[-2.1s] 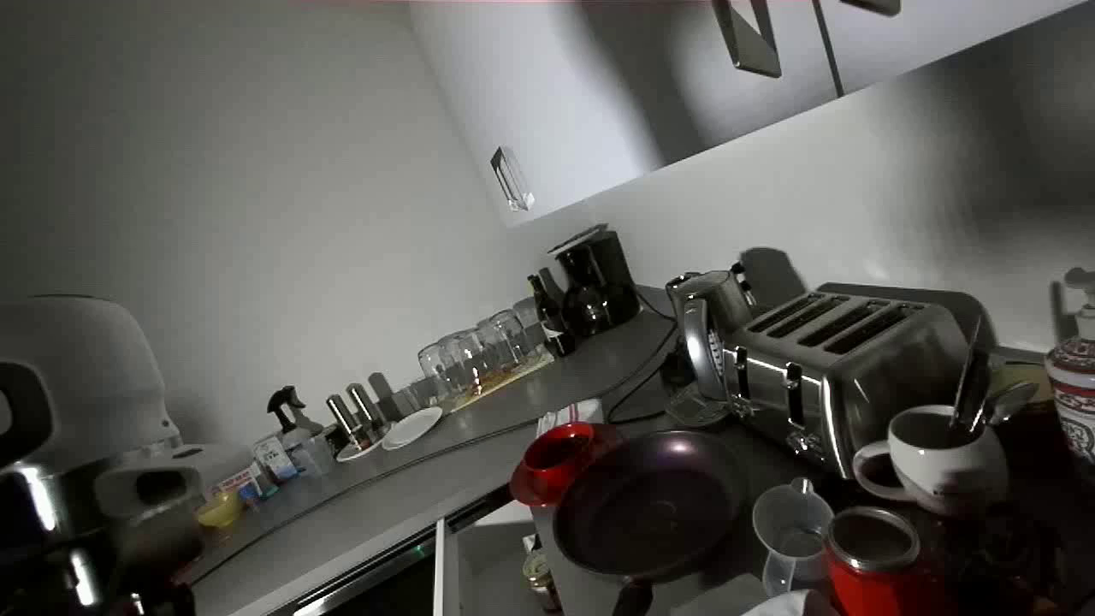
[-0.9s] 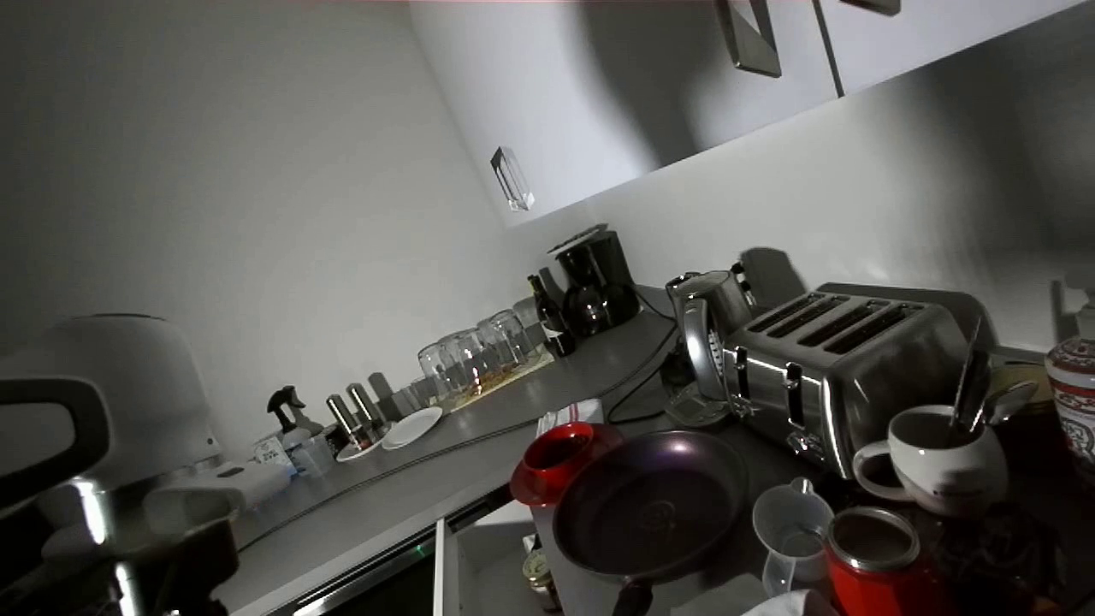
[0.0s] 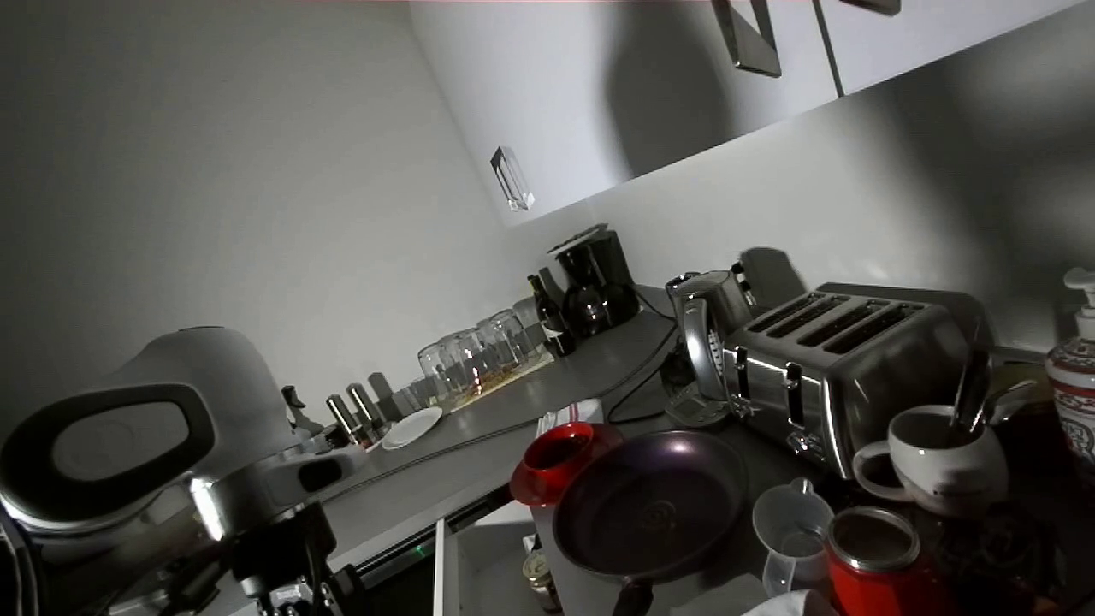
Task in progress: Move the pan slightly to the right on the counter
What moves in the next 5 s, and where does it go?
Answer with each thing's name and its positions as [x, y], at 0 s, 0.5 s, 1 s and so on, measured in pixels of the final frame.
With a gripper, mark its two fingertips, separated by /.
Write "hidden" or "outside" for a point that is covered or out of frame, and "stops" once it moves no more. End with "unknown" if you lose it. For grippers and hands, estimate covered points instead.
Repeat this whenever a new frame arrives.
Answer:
gripper: outside outside [478, 582]/outside [504, 540]/[445, 596] [519, 529]/[463, 585] [519, 528]/[463, 584] [521, 539]/[464, 592] [529, 537]/[472, 582] [551, 514]/[496, 552] [571, 516]/[516, 549] [567, 516]/[513, 545]

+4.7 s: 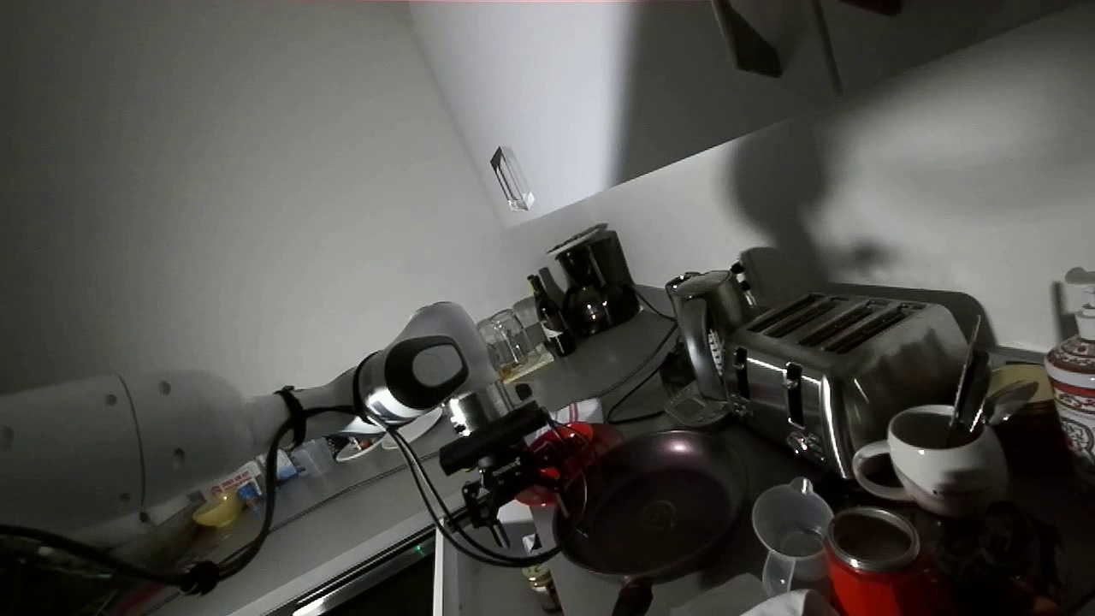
dark purple frying pan: [650, 510] [650, 510] [650, 510] [650, 510] [650, 510] [654, 508] [660, 506] [659, 506] [651, 509] [650, 522] [650, 536]
gripper: [569, 517]/[514, 548] [568, 517]/[515, 547] [583, 512]/[534, 543] [597, 516]/[550, 548] [604, 532]/[555, 563] [598, 544]/[568, 564] [589, 552]/[582, 557] [588, 552]/[580, 556] [581, 552]/[574, 557] [567, 561]/[560, 565] [558, 576]/[550, 580]

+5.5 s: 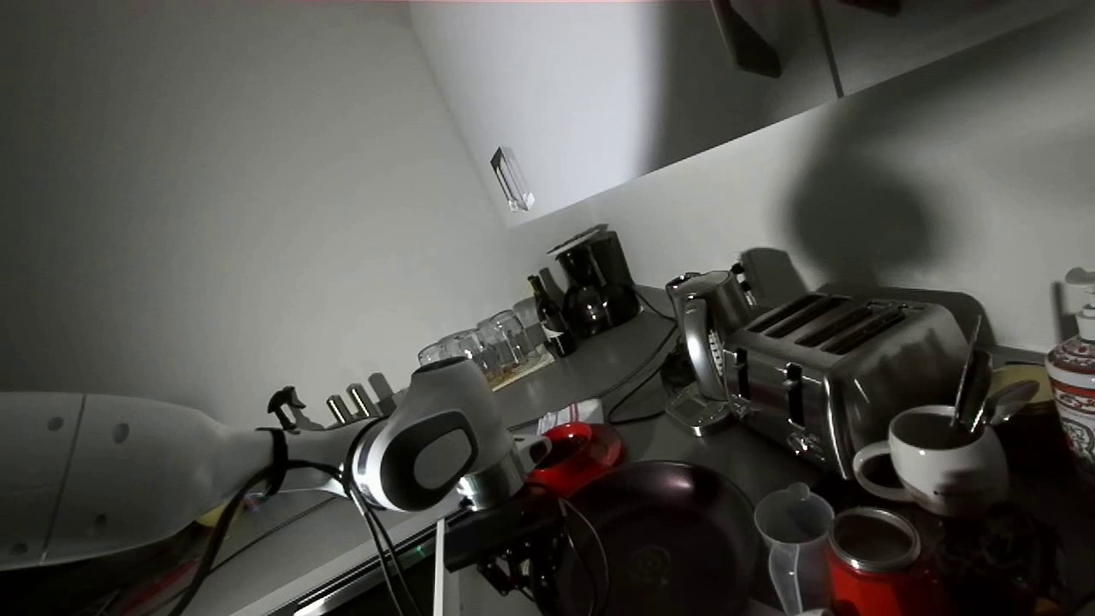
dark purple frying pan: [650, 551] [643, 560] [639, 567] [635, 574] [643, 585] [648, 593] stops
gripper: [555, 599]/[546, 603] [549, 609]/[540, 613] outside outside outside outside outside outside outside [520, 597]/outside [476, 593]/[412, 585]

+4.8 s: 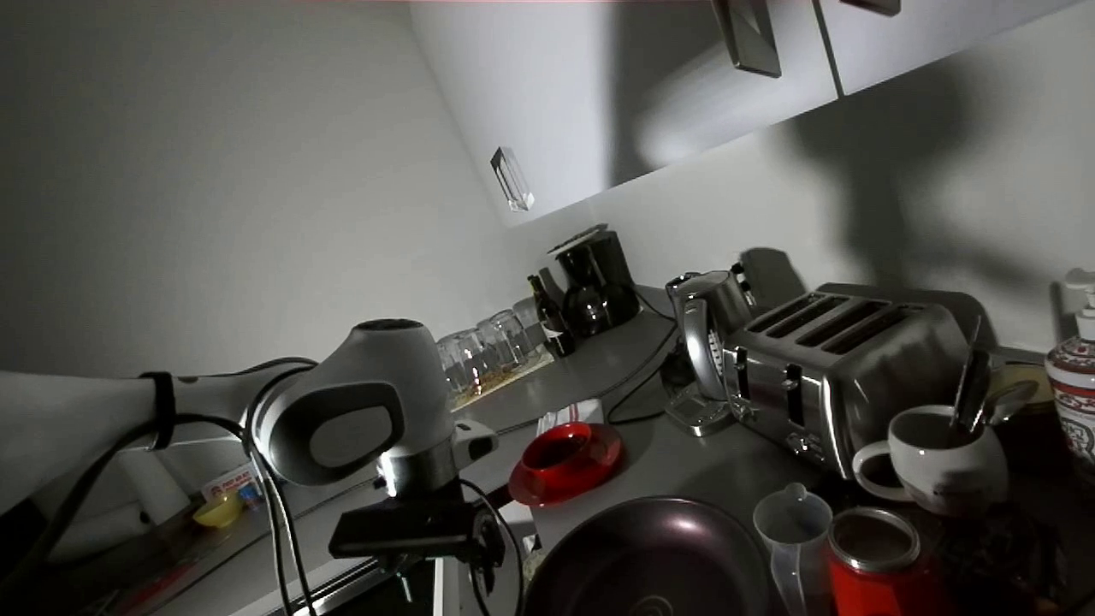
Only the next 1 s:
gripper: [488, 594]/[421, 598] [464, 588]/[409, 564] [453, 568]/[409, 529]

